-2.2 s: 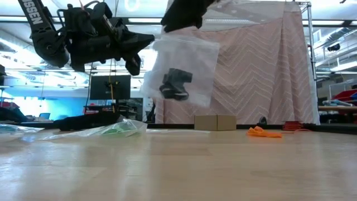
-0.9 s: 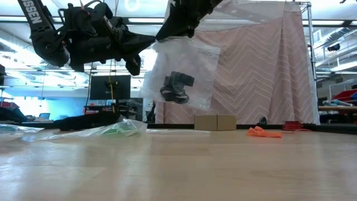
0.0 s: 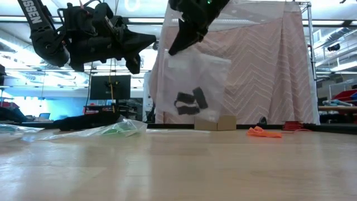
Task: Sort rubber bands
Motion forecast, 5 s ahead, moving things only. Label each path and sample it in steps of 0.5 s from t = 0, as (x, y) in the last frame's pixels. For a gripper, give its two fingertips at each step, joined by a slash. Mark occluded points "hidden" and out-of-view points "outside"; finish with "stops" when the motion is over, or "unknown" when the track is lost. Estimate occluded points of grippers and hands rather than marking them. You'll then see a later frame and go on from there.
clear zip bag with black rubber bands: (193, 85) (189, 82) (184, 79) (181, 78) (180, 78) (180, 78) (178, 77) (177, 76) (178, 78) stops
robot's left gripper: (155, 38)/(155, 38) (155, 50)/(153, 47) (157, 46)/(154, 42) (158, 44)/(155, 39) (157, 40)/(155, 36) (157, 38)/(154, 34) (157, 42)/(155, 38) (157, 40)/(155, 37) (156, 36)/(154, 34) (156, 38)/(154, 35) (155, 39)/(155, 38)
robot's right gripper: (170, 53)/(171, 53) (166, 47)/(166, 47) (164, 45)/(164, 45) (160, 41)/(160, 41) (160, 41)/(160, 41) (160, 41)/(160, 41) (157, 39)/(157, 39) (158, 39)/(158, 39) stops

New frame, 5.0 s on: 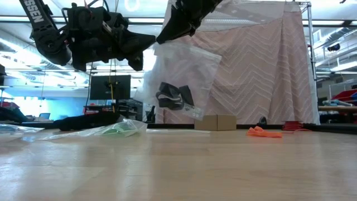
clear zip bag with black rubber bands: (178, 79) (182, 80) (188, 83) (187, 82) (177, 77) (176, 77) (175, 76) (174, 76) (176, 78) (180, 83) (184, 88)
robot's right gripper: (159, 41)/(159, 41) (162, 45)/(162, 45) (174, 56)/(174, 56) (166, 48)/(166, 48) (158, 39)/(158, 39) (158, 39)/(158, 39) (158, 39)/(158, 39) (156, 37)/(156, 37) (159, 41)/(159, 41) (164, 47)/(164, 47) (183, 66)/(183, 66)

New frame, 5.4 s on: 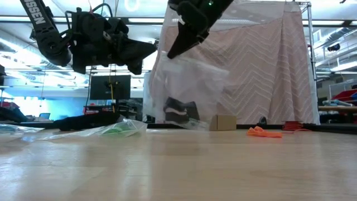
clear zip bag with black rubber bands: (187, 93) (177, 88) (170, 84) (167, 83) (168, 82) (167, 82) (166, 82) (166, 88) stops
robot's left gripper: (155, 49)/(153, 46) (156, 46)/(153, 43) (154, 43)/(151, 40) (153, 37)/(152, 36) (151, 36)/(150, 35) (152, 37)/(150, 35) (152, 37)/(152, 37) (153, 42)/(153, 42) (152, 46)/(152, 46) stops
robot's right gripper: (170, 57)/(170, 57) (162, 49)/(162, 49) (156, 42)/(156, 42) (156, 42)/(156, 42) (155, 42)/(155, 42) (155, 41)/(155, 41) (155, 41)/(155, 41) (166, 53)/(166, 53) (165, 54)/(166, 54) (156, 46)/(160, 47) (155, 49)/(158, 52)

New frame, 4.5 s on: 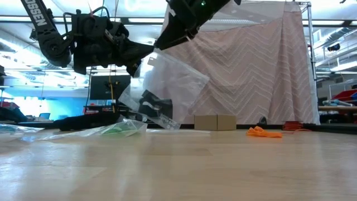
clear zip bag with black rubber bands: (164, 90) (165, 89) (166, 89) (165, 90) (165, 92) (163, 92) (160, 92) (160, 92) (160, 92) (159, 91) (155, 102)
robot's left gripper: (153, 48)/(153, 48) (154, 46)/(154, 46) (154, 47)/(154, 47) (154, 48)/(154, 48) (155, 49)/(155, 49) (154, 51)/(154, 51) (152, 52)/(152, 52) (152, 52)/(152, 52) (152, 53)/(152, 53) (151, 52)/(151, 52) (149, 63)/(149, 63)
robot's right gripper: (156, 46)/(160, 47) (155, 49)/(158, 52) (154, 52)/(157, 53) (156, 53)/(157, 54) (159, 57)/(160, 57) (169, 66)/(169, 66) (182, 75)/(182, 75) (194, 82)/(194, 82) (200, 84)/(200, 84) (202, 86)/(203, 85) (212, 90)/(213, 87)

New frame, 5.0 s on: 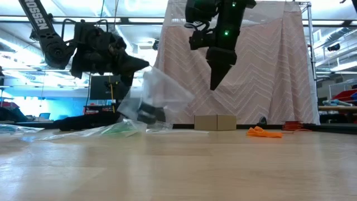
clear zip bag with black rubber bands: (155, 102) (137, 114) (132, 115) (128, 105) (119, 111) (112, 119) (109, 123) (115, 122) (127, 124) (131, 124) (131, 124)
empty clear zip bag: (175, 131) (175, 131) (175, 131) (175, 131) (175, 131) (175, 131) (174, 130) (170, 122) (177, 112) (161, 102) (153, 89)
robot's left gripper: (149, 63)/(149, 63) (125, 97)/(125, 97) (110, 104)/(110, 104) (111, 72)/(110, 70) (112, 70)/(110, 68) (120, 67)/(117, 63) (120, 64)/(118, 60) (122, 65)/(120, 61) (123, 65)/(121, 61) (121, 59)/(117, 57) (124, 57)/(122, 57)
robot's right gripper: (212, 90)/(213, 87) (213, 90)/(213, 88) (194, 93)/(195, 93) (194, 107)/(193, 106) (190, 106)/(189, 102) (190, 117)/(187, 110) (185, 135)/(184, 126) (178, 118)/(178, 118) (185, 97)/(185, 97) (171, 78)/(171, 78) (163, 62)/(163, 62)

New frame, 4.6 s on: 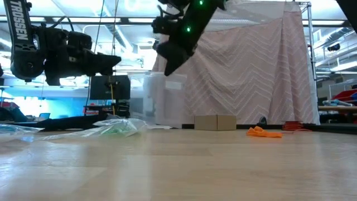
empty clear zip bag: (157, 100) (152, 86) (151, 83) (150, 83) (150, 83) (149, 84) (150, 85) (151, 87) (153, 79) (158, 72) (160, 72)
robot's left gripper: (121, 58)/(117, 58) (126, 56)/(124, 56) (127, 54)/(125, 54) (128, 54)/(126, 54) (128, 54)/(126, 54) (128, 53)/(128, 53) (133, 59)/(133, 58) (133, 59)/(133, 59) (135, 52)/(135, 52) (139, 45)/(139, 44) (139, 44)/(139, 44)
robot's right gripper: (167, 75)/(167, 75) (163, 60)/(163, 60) (163, 58)/(163, 58) (162, 59)/(162, 59) (161, 59)/(161, 59) (161, 59)/(161, 59) (162, 61)/(162, 61) (148, 41)/(152, 42) (146, 40)/(150, 44) (147, 41)/(151, 44) (150, 45)/(152, 47)

